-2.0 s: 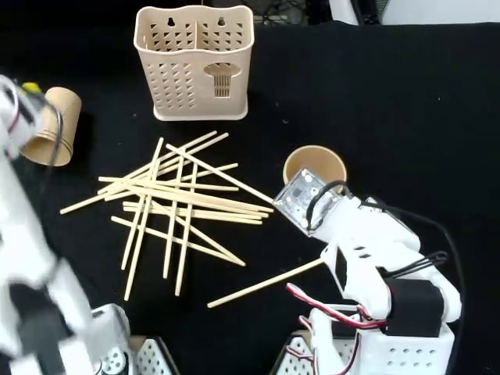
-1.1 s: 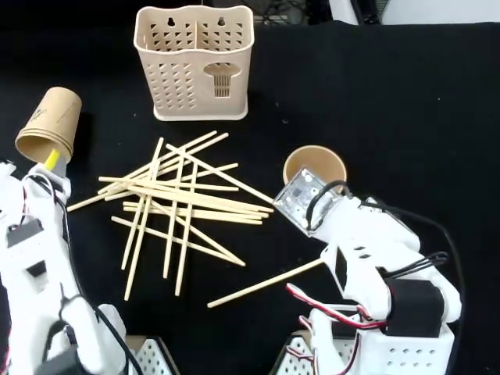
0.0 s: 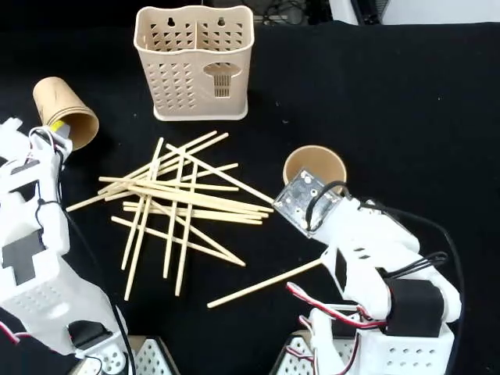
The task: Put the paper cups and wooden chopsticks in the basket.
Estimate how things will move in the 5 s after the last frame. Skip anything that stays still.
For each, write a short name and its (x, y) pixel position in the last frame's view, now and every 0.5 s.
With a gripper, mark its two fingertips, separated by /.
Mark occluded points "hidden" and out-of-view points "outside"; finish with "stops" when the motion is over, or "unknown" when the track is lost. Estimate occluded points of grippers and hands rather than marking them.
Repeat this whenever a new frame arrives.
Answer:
stack of brown paper cups: (66, 115) (66, 115) (66, 115) (66, 115) (65, 115) (62, 116) (58, 117) (54, 121) (58, 136) (88, 134) (133, 134)
left gripper: (62, 122)/(53, 128) (56, 112)/(43, 121) (85, 129)/(52, 125) (68, 136)/(30, 126) (65, 139)/(20, 127) (60, 133)/(23, 124) (54, 127)/(25, 120) (46, 126)/(27, 121) (42, 143)/(29, 140) (73, 141)/(59, 139) (119, 137)/(105, 137)
right gripper: (314, 213)/(341, 195) (313, 213)/(340, 195) (313, 213)/(340, 195) (313, 213)/(340, 195) (313, 213)/(340, 195) (313, 213)/(340, 195) (313, 213)/(339, 195) (313, 213)/(340, 196) (321, 237)/(356, 217) (343, 232)/(369, 210) (365, 227)/(383, 206)

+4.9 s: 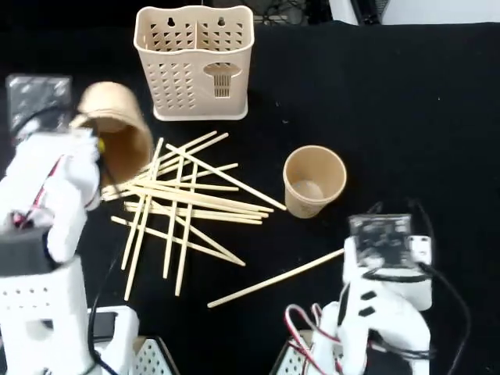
stack of brown paper cups: (112, 133) (220, 137) (265, 147) (294, 158) (313, 171) (317, 176) stops
left gripper: (97, 139)/(83, 139) (206, 130)/(193, 129) (251, 138)/(239, 135) (281, 150)/(269, 146) (305, 151)/(280, 149) (308, 130)/(268, 130) (219, 108)/(165, 110) (133, 152)/(80, 157) (123, 208)/(82, 213) (126, 227)/(91, 232) (121, 231)/(90, 238)
right gripper: (361, 228)/(380, 205) (379, 224)/(397, 211) (392, 226)/(410, 219) (405, 230)/(422, 227) (409, 231)/(427, 230) (409, 231)/(427, 230) (411, 212)/(430, 209) (416, 174)/(450, 170) (384, 152)/(423, 144) (350, 152)/(384, 142) (334, 156)/(365, 146)

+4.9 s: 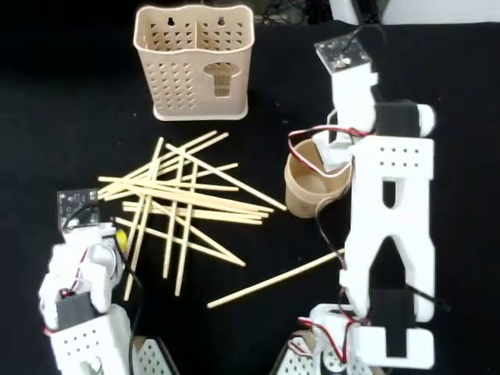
stack of brown paper cups: (316, 175) (316, 175) (317, 175) (318, 175) (317, 175) (316, 175) (316, 175) (316, 175) (312, 173) (297, 118) (251, 53)
brown paper cup: (314, 181) (314, 181) (315, 181) (315, 181) (315, 181) (314, 181) (314, 181) (314, 181) (310, 176) (296, 119) (249, 54)
right gripper: (334, 156)/(366, 147) (331, 156)/(361, 144) (336, 158)/(362, 144) (340, 159)/(362, 145) (340, 159)/(363, 145) (339, 158)/(364, 144) (327, 162)/(356, 145) (329, 164)/(349, 150) (330, 160)/(342, 151) (321, 107)/(332, 99) (273, 36)/(285, 30)

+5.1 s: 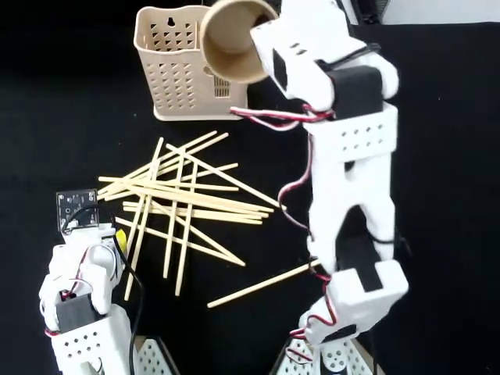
stack of brown paper cups: (240, 40) (231, 29) (231, 29) (231, 29) (232, 30) (233, 32) (235, 32) (240, 33) (241, 39) (238, 43) (227, 51)
brown paper cup: (238, 41) (230, 29) (230, 29) (230, 29) (230, 30) (231, 32) (234, 32) (238, 33) (239, 39) (236, 43) (225, 50)
beige plastic basket: (195, 63) (195, 63) (195, 63) (195, 63) (195, 63) (195, 63) (194, 64) (194, 66) (192, 70) (190, 71) (190, 73)
left gripper: (121, 231)/(90, 238) (121, 231)/(90, 238) (88, 193)/(48, 211) (86, 108)/(45, 117) (101, 52)/(61, 56) (130, 33)/(92, 42) (141, 22)/(107, 37) (146, 38)/(124, 47) (149, 51)/(135, 56) (147, 56)/(135, 59) (145, 59)/(133, 62)
right gripper: (261, 22)/(273, 16) (248, 12)/(261, 6) (248, 12)/(261, 6) (248, 12)/(261, 6) (249, 13)/(262, 7) (252, 15)/(264, 9) (255, 16)/(268, 9) (260, 18)/(272, 12) (261, 26)/(274, 20) (259, 31)/(272, 25) (248, 40)/(260, 33)

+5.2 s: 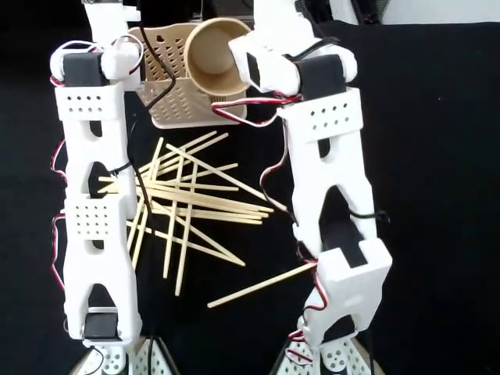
stack of brown paper cups: (221, 56) (222, 59) (224, 61) (225, 64) (227, 63) (227, 71) (230, 69) (227, 67) (230, 63) (230, 61) (225, 65)
right gripper: (241, 45)/(254, 39) (241, 48)/(254, 41) (241, 51)/(253, 43) (241, 53)/(253, 45) (245, 52)/(256, 44) (244, 61)/(255, 52) (245, 58)/(256, 48) (244, 57)/(255, 48) (247, 53)/(258, 44) (245, 53)/(256, 44) (229, 57)/(241, 45)

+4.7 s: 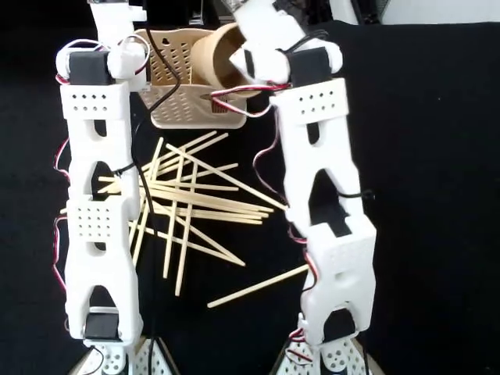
stack of brown paper cups: (230, 60) (221, 69) (227, 65) (221, 63) (215, 65) (210, 63) (202, 55) (192, 37) (181, 38) (170, 37) (170, 37)
brown paper cup: (223, 60) (218, 66) (222, 62) (216, 60) (210, 63) (204, 62) (197, 57) (189, 47) (180, 48) (171, 47) (171, 47)
beige plastic basket: (195, 78) (198, 76) (202, 78) (209, 78) (211, 79) (210, 78) (209, 77) (209, 76) (204, 74) (199, 71) (199, 71)
left gripper: (150, 63)/(139, 65) (153, 61)/(142, 63) (158, 62)/(147, 64) (166, 63)/(155, 65) (169, 63)/(158, 65) (167, 63)/(156, 65) (164, 63)/(153, 65) (158, 64)/(147, 66) (142, 49)/(125, 53) (113, 39)/(91, 45) (65, 48)/(42, 55)
right gripper: (244, 55)/(255, 45) (219, 58)/(231, 45) (229, 50)/(242, 39) (228, 42)/(240, 33) (222, 47)/(235, 37) (213, 53)/(229, 40) (231, 53)/(252, 38) (287, 44)/(319, 28) (278, 50)/(309, 37) (276, 53)/(305, 42) (282, 50)/(312, 38)

